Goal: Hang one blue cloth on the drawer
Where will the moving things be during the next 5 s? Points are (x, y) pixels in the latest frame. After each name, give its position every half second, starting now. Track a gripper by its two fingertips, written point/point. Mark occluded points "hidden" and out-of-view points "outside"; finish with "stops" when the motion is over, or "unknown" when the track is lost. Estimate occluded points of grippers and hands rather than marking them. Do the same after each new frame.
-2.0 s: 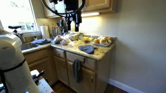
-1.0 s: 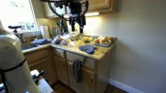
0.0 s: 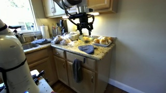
gripper: (90, 35)/(82, 35) (89, 37)/(82, 36) (92, 40)/(84, 40) (93, 41)/(86, 41) (91, 41)/(84, 41) (90, 41)/(83, 42) (92, 44)/(86, 44) (94, 44)/(88, 45) (93, 45)/(87, 46) stops

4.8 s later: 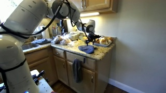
blue cloth pot holder: (87, 49) (87, 49) (88, 49) (88, 49) (88, 48) (88, 47) (87, 47) (86, 47) (80, 45) (77, 47) (76, 50)
gripper: (93, 45)/(88, 46) (93, 46)/(88, 47) (92, 46)/(89, 47) (91, 46)/(90, 47) (91, 42)/(90, 42) (88, 40)/(88, 40) (87, 41)/(86, 41) (86, 41)/(86, 41) (82, 39)/(82, 39) (79, 38)/(78, 38) (78, 42)/(78, 42)

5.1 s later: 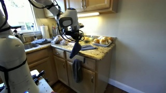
blue cloth pot holder: (76, 50) (76, 50) (74, 54) (73, 58) (72, 61) (72, 63) (72, 63) (72, 67) (71, 71) (72, 73) (76, 73)
gripper: (78, 42)/(77, 42) (78, 42)/(77, 42) (76, 46)/(76, 46) (75, 50)/(74, 50) (75, 53)/(74, 53) (75, 54)/(74, 53) (75, 54)/(74, 54) (74, 59)/(73, 59) (73, 64)/(73, 64) (75, 65)/(74, 64) (79, 64)/(78, 64)

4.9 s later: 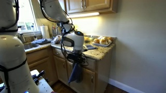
blue cloth pot holder: (75, 73) (79, 73) (79, 74) (79, 75) (79, 76) (79, 76) (79, 76) (82, 75) (84, 75) stops
gripper: (78, 64)/(77, 64) (82, 64)/(81, 64) (83, 66)/(82, 65) (82, 68)/(81, 67) (81, 68)/(80, 68) (81, 68)/(80, 68) (81, 69)/(80, 68) (83, 69)/(78, 67) (83, 69)/(76, 66) (84, 62)/(76, 61) (84, 57)/(76, 55)

